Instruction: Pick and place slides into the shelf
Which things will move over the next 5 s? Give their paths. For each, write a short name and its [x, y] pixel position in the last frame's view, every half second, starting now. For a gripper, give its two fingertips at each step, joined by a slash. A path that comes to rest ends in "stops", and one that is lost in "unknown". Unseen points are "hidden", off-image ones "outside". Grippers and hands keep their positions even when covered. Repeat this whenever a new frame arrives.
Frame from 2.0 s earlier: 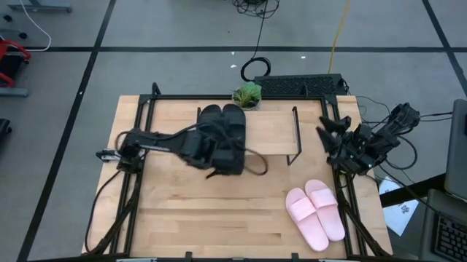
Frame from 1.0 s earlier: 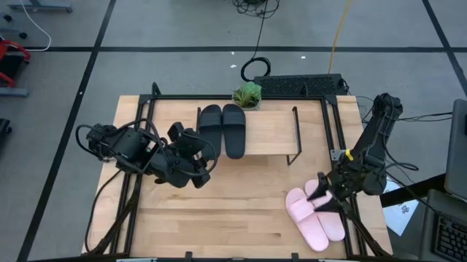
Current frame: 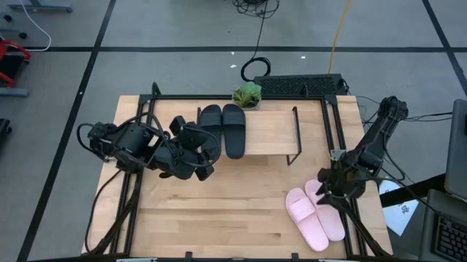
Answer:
robot's left gripper: [210, 136]/[217, 148] [210, 137]/[217, 148] [210, 137]/[217, 148] [210, 136]/[217, 148] [210, 139]/[216, 151] [211, 140]/[216, 152] [210, 140]/[216, 152] [209, 144]/[214, 156] [206, 153]/[210, 167] stops
robot's right gripper: [317, 204]/[317, 196] [319, 200]/[317, 192] [316, 211]/[311, 203] [314, 219]/[309, 211] [304, 214]/[300, 208] [305, 215]/[301, 208] [307, 218]/[300, 213] [296, 235]/[289, 225] [304, 256]/[304, 243] [318, 228]/[319, 215] [322, 229]/[319, 216]

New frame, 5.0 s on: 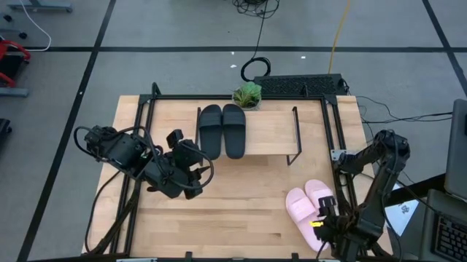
pink slide sandal: [306, 219] [306, 219] [306, 219] [306, 219] [305, 218] [304, 220] [295, 221] [267, 180] [257, 136] [260, 125] [260, 128]
robot's left gripper: [205, 154]/[210, 167] [205, 153]/[210, 166] [205, 153]/[211, 166] [205, 153]/[211, 166] [205, 153]/[211, 166] [205, 152]/[211, 165] [205, 150]/[211, 163] [205, 146]/[210, 159] [190, 122]/[195, 135] [185, 109]/[190, 122] [185, 105]/[191, 119]
robot's right gripper: [322, 229]/[319, 216] [315, 223]/[312, 211] [310, 220]/[307, 209] [307, 214]/[305, 203] [305, 211]/[303, 203] [303, 213]/[303, 212] [293, 211]/[293, 211] [263, 157]/[263, 157] [263, 115]/[263, 115] stops

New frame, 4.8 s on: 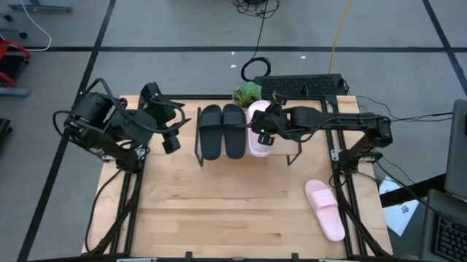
robot's right gripper: [263, 113]/[263, 113] [263, 113]/[263, 113] [262, 115]/[262, 115] [259, 116]/[259, 116] [257, 120]/[257, 120] [258, 118]/[258, 118] [260, 116]/[260, 116] stops

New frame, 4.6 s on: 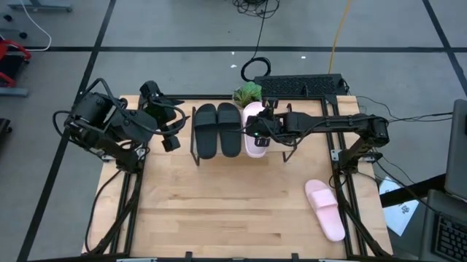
robot's left gripper: [184, 102]/[190, 116] [184, 102]/[190, 116] [184, 102]/[190, 116] [184, 102]/[190, 116] [184, 102]/[190, 116] [184, 102]/[190, 116] [184, 102]/[190, 116] [184, 101]/[190, 115] [183, 96]/[190, 109] [187, 99]/[195, 111] [195, 105]/[202, 117]
robot's right gripper: [257, 115]/[257, 115] [256, 115]/[256, 115] [255, 115]/[255, 115] [254, 116]/[255, 114] [253, 121]/[254, 116] [254, 124]/[255, 116] [256, 125]/[258, 113] [265, 140]/[267, 127] [316, 188]/[313, 174] [335, 209]/[332, 195] [331, 214]/[328, 201]

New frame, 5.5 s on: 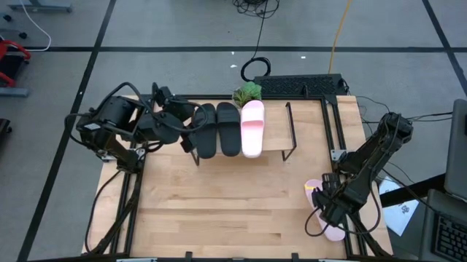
pink slide sandal: [325, 210] [319, 204] [319, 202] [324, 199] [290, 169] [278, 129] [276, 127] [275, 128] [275, 128] [278, 126] [279, 125]
robot's right gripper: [328, 205]/[326, 193] [321, 198]/[321, 191] [320, 192]/[320, 191] [326, 186]/[326, 186] [295, 155]/[295, 155] [285, 117]/[285, 117] [282, 111]/[282, 111] [281, 116]/[281, 116] [281, 114]/[281, 114] stops

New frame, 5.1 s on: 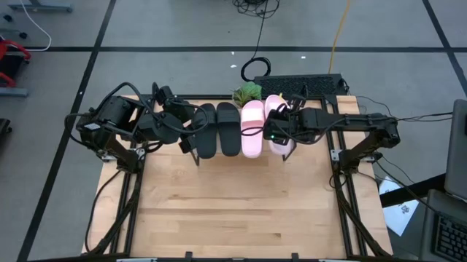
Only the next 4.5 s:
robot's left gripper: [196, 107]/[202, 119] [196, 107]/[202, 119] [196, 107]/[202, 119] [196, 107]/[202, 120] [196, 107]/[202, 120] [196, 109]/[202, 121] [196, 109]/[202, 121] [196, 109]/[202, 121] [198, 121]/[203, 134] [189, 164]/[191, 178]
robot's right gripper: [282, 111]/[282, 111] [282, 117]/[282, 117] [280, 118]/[280, 118] [280, 117]/[280, 116] [278, 120]/[278, 119] [278, 124]/[280, 118] [277, 129]/[280, 121] [279, 132]/[282, 124] [287, 144]/[290, 136] [301, 165]/[302, 156]

